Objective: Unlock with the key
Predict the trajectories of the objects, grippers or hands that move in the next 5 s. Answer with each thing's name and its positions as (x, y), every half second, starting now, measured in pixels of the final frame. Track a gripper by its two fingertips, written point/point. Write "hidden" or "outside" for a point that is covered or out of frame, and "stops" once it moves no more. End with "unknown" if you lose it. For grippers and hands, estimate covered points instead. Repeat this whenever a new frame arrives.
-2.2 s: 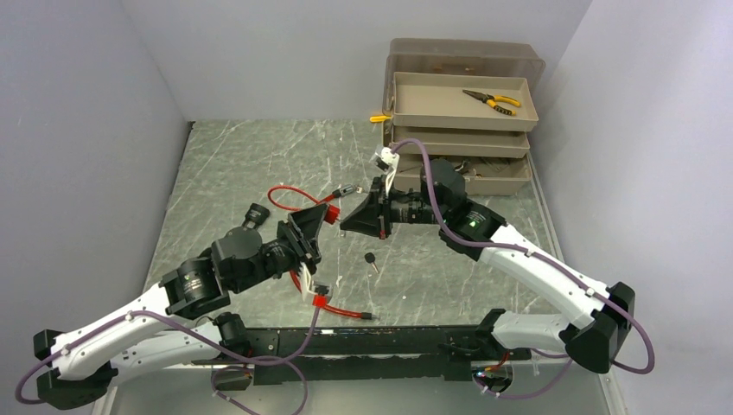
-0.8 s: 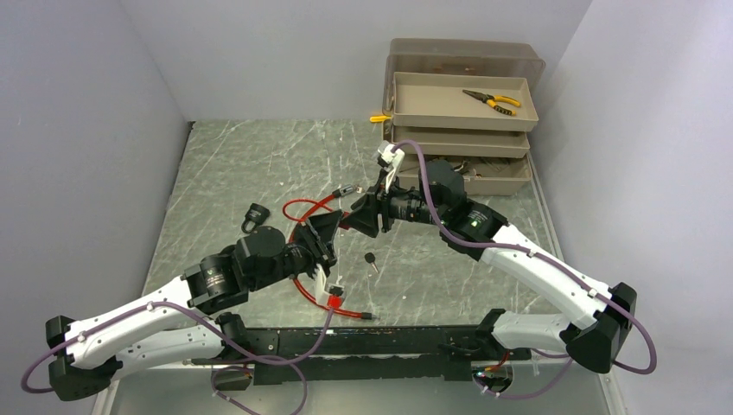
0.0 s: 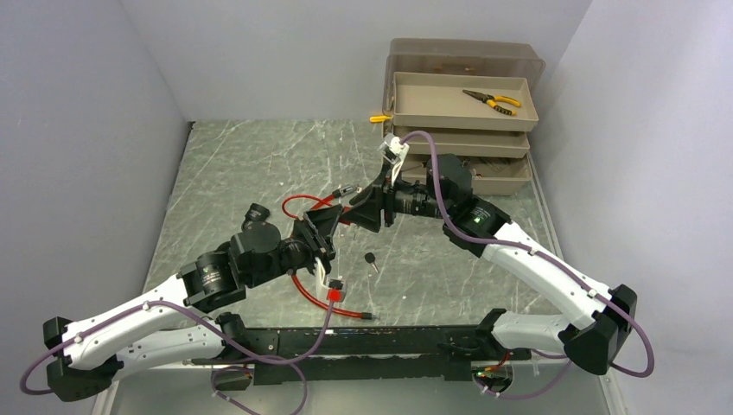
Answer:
robot's left gripper: (341, 211)/(339, 218) (341, 210)/(339, 217) (343, 206)/(341, 213) (345, 194)/(341, 224) (339, 204)/(337, 247) (339, 230)/(337, 251) (338, 244)/(337, 246) (340, 246)/(339, 251) (339, 238)/(339, 242) (339, 226)/(340, 230) (340, 222)/(341, 226)
robot's right gripper: (341, 215)/(349, 203) (344, 216)/(352, 201) (343, 214)/(346, 207) (346, 213)/(348, 210) (346, 224)/(347, 219) (341, 238)/(342, 232) (339, 246)/(340, 239) (338, 246)/(341, 230) (364, 203)/(364, 202) (372, 184)/(373, 184) (347, 198)/(348, 198)

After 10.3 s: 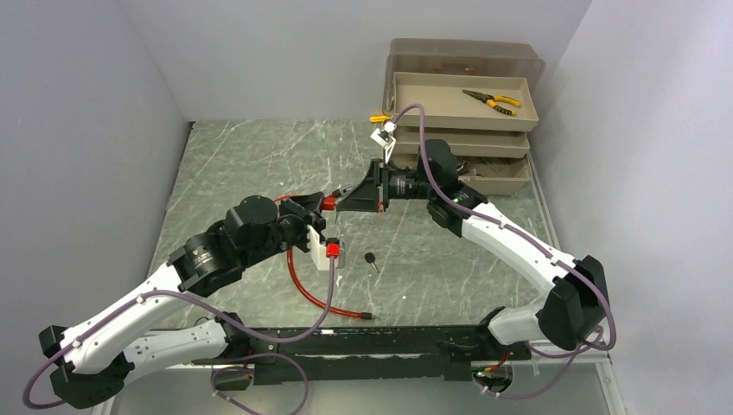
red cable padlock: (324, 203) (327, 203) (330, 205) (335, 219) (339, 229) (338, 229) (336, 232) (333, 237) (331, 243) (331, 242) (338, 224)
small silver keys on a ring: (337, 211) (341, 211) (346, 213) (349, 223) (353, 230) (353, 231) (352, 234) (350, 239) (347, 245) (348, 244) (357, 223)
robot's left gripper: (323, 198)/(323, 203) (326, 196)/(326, 200) (329, 199)/(329, 204) (336, 210)/(335, 216) (338, 229)/(337, 236) (336, 228)/(336, 235) (339, 230)/(339, 237) (340, 229)/(340, 236) (338, 236)/(337, 242) (334, 245)/(333, 251) (340, 225)/(340, 231)
robot's right gripper: (338, 205)/(338, 205) (339, 204)/(340, 204) (360, 184)/(367, 187) (365, 212)/(372, 189) (361, 219)/(366, 202) (357, 231)/(359, 219) (350, 239)/(351, 228) (355, 224)/(355, 223) (349, 234)/(349, 232) (346, 250)/(353, 221) (370, 213)/(370, 213)

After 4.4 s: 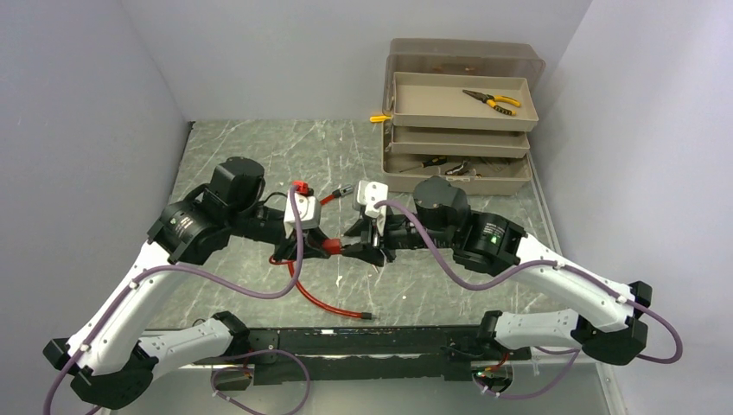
red cable padlock: (329, 246) (336, 229) (339, 218) (338, 212) (336, 211) (334, 210) (333, 208) (332, 205) (332, 201) stops
small silver keys on a ring: (346, 249) (354, 228) (356, 217) (353, 211) (351, 209) (351, 208) (351, 206) (350, 201) (348, 197) stops
robot's left gripper: (331, 248)/(331, 254) (339, 228)/(339, 234) (340, 219)/(340, 226) (340, 213)/(340, 219) (337, 213)/(338, 219) (336, 211)/(337, 217) (336, 210)/(336, 217) (334, 206)/(335, 212) (333, 203)/(335, 209) stops
robot's right gripper: (341, 253)/(343, 237) (371, 223)/(372, 219) (367, 198)/(367, 198) (355, 194)/(356, 194) (344, 193)/(344, 193) (343, 191)/(344, 190) (370, 171)/(372, 170) (355, 188)/(355, 187) (350, 191)/(350, 190) (346, 190)/(346, 190) (354, 182)/(354, 182)

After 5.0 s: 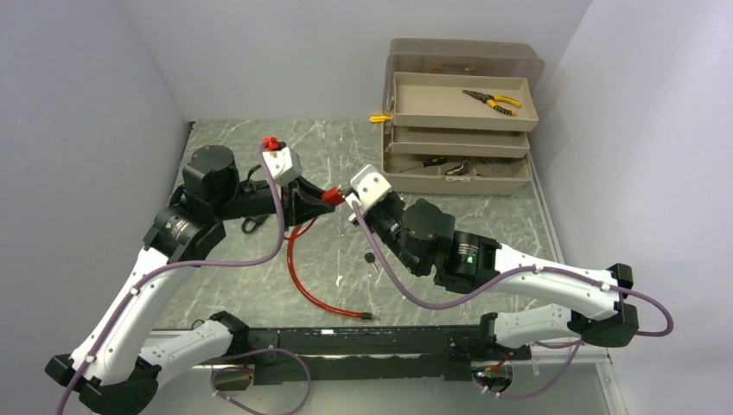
red cable padlock: (330, 198) (328, 200) (326, 202) (324, 207) (322, 214) (321, 221) (319, 227) (319, 227) (318, 227) (317, 208) hidden
small silver keys on a ring: (346, 195) (343, 197) (341, 199) (336, 203) (329, 208) (330, 217) (331, 225) (330, 225) (330, 225) (328, 210) (334, 202)
robot's left gripper: (332, 200)/(334, 206) (331, 202)/(333, 207) (330, 205)/(332, 210) (327, 211)/(328, 216) (325, 218)/(326, 223) (322, 227)/(322, 233) (324, 228)/(324, 235) (325, 228)/(325, 234) (325, 227)/(325, 233) (323, 213)/(323, 220) (319, 194)/(320, 200)
robot's right gripper: (354, 182)/(354, 182) (346, 182)/(346, 182) (341, 184)/(341, 183) (332, 186)/(332, 186) (322, 191)/(322, 191) (364, 191)/(378, 175) (334, 225)/(340, 205) (327, 228)/(331, 208) (329, 220)/(329, 219) (327, 209)/(327, 208) (332, 192)/(333, 191)

